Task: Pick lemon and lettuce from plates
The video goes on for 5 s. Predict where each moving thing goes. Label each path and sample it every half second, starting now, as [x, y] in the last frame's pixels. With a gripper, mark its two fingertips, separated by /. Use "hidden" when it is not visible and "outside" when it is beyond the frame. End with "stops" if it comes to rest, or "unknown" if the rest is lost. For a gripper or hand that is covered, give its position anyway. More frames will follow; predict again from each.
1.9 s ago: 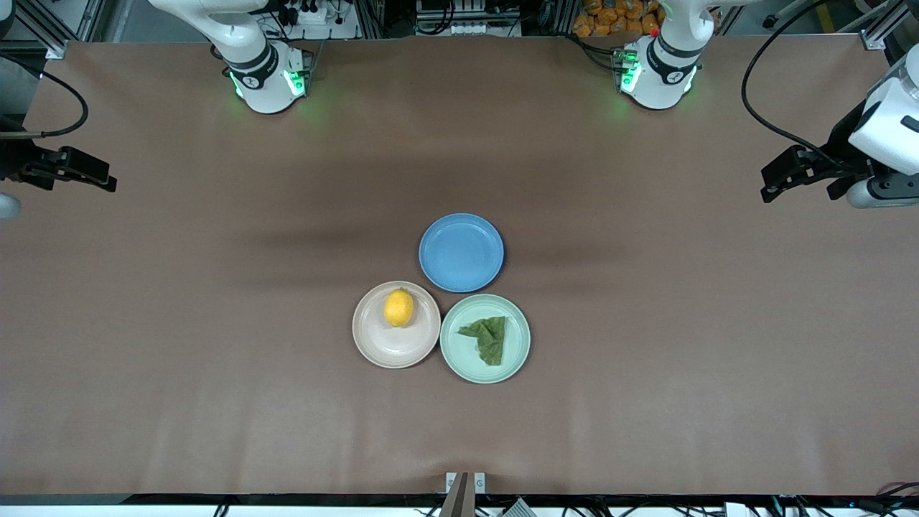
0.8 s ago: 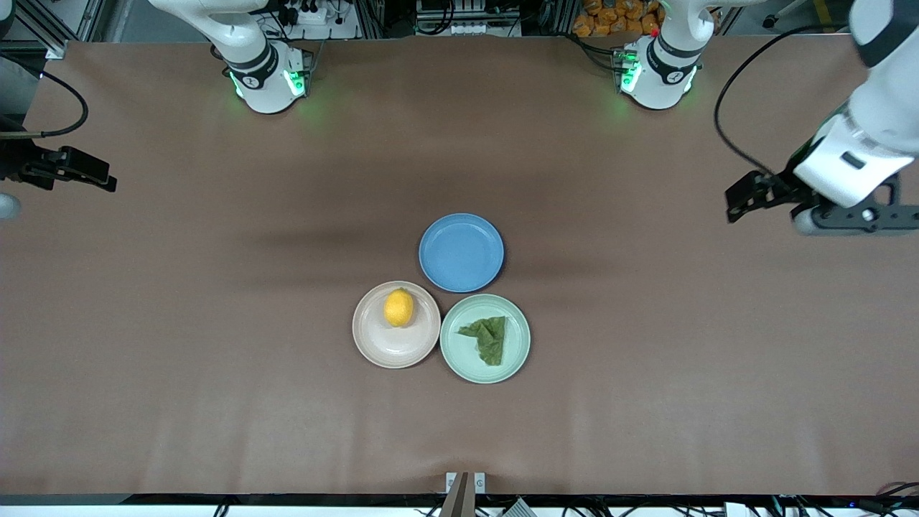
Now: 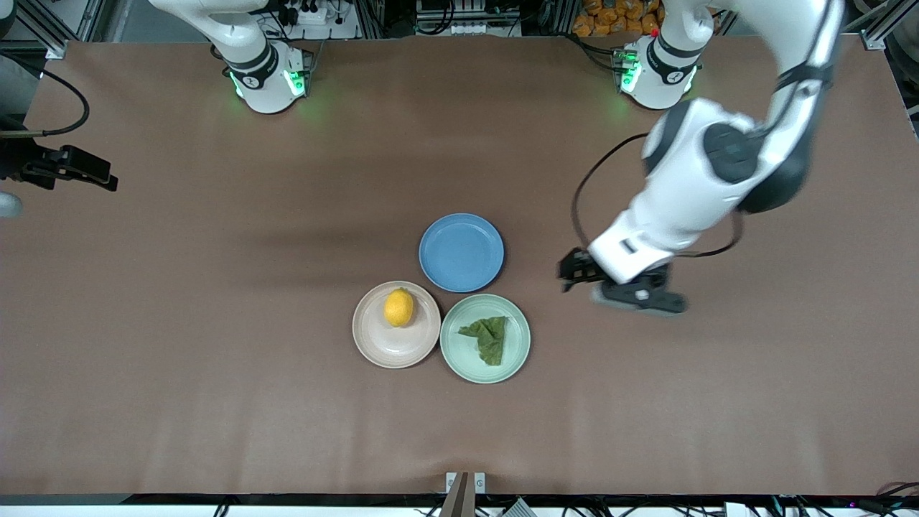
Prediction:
green lettuce leaf: [487, 337] [487, 337] [487, 337] [487, 337] [487, 337] [490, 342] [510, 349] [617, 352] [649, 340] [651, 333] [652, 332]
robot's left gripper: [571, 286]/[619, 296] [498, 315]/[539, 326] [479, 322]/[518, 333] [480, 324]/[518, 335] [477, 327]/[507, 337] [485, 333]/[494, 335] [493, 337]/[494, 338] [622, 343]/[624, 343] [649, 329]/[651, 329] [650, 334]/[668, 336] [662, 334]/[705, 338]
robot's right gripper: [57, 184]/[114, 185] [74, 187]/[131, 186] [111, 192]/[168, 191] [162, 215]/[213, 214] [215, 229]/[264, 232] [282, 253]/[327, 258] [350, 262]/[391, 269] [373, 280]/[413, 283] [377, 293]/[416, 296] [376, 307]/[413, 311] [378, 309]/[414, 312]

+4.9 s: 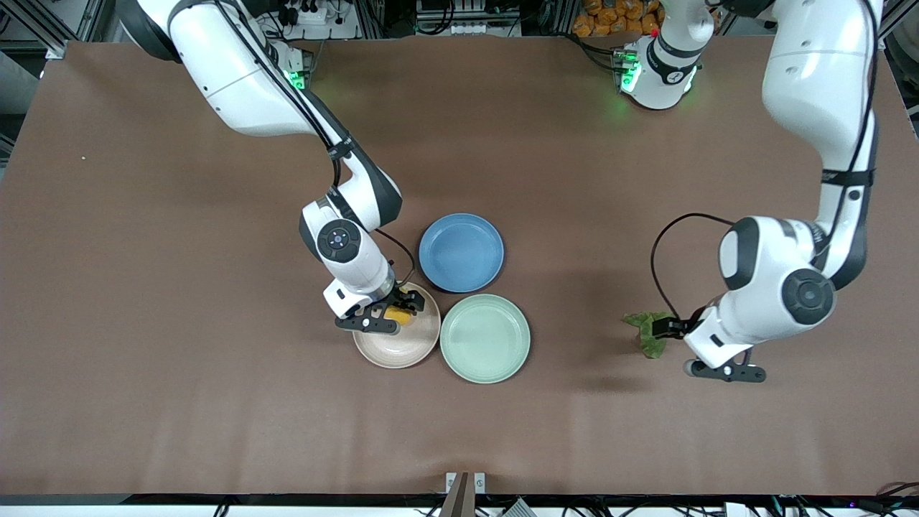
yellow lemon: [399, 307] [399, 307] [399, 307] [399, 307] [398, 309] [387, 316] [336, 312] [281, 307] [225, 301] [183, 289] [187, 285]
robot's left gripper: [657, 336]/[699, 340] [689, 323]/[736, 327] [726, 298]/[779, 300] [747, 260]/[804, 259] [750, 252]/[806, 248] [748, 252]/[804, 247] [760, 250]/[816, 244] [762, 248]/[816, 241] [768, 224]/[824, 217] [767, 217]/[823, 210] [777, 221]/[833, 214]
robot's right gripper: [377, 308]/[414, 311] [380, 309]/[417, 312] [382, 309]/[418, 312] [383, 311]/[419, 314] [389, 314]/[412, 315] [379, 318]/[403, 321] [345, 323]/[370, 325] [284, 317]/[310, 317] [222, 308]/[249, 305] [175, 294]/[203, 291] [184, 289]/[211, 287]

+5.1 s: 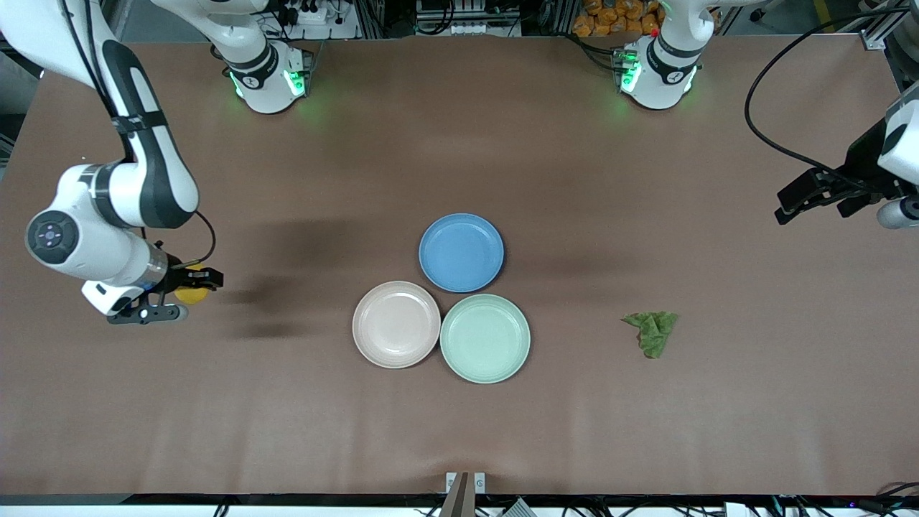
yellow lemon: [191, 284] [204, 282] [206, 287] stops
robot's left gripper: [780, 220]/[837, 213] [783, 219]/[840, 212] [789, 219]/[849, 211] [785, 212]/[844, 203] [794, 206]/[854, 198] [793, 206]/[853, 197] [792, 205]/[852, 197] [790, 202]/[851, 195] [782, 200]/[844, 193] stops
robot's right gripper: [189, 289]/[215, 287] [201, 288]/[225, 286] [201, 293]/[225, 291] [195, 293]/[231, 290] [191, 295]/[228, 292] [170, 296]/[211, 293] [134, 283]/[179, 281] [85, 251]/[137, 249] [45, 201]/[103, 199] stops

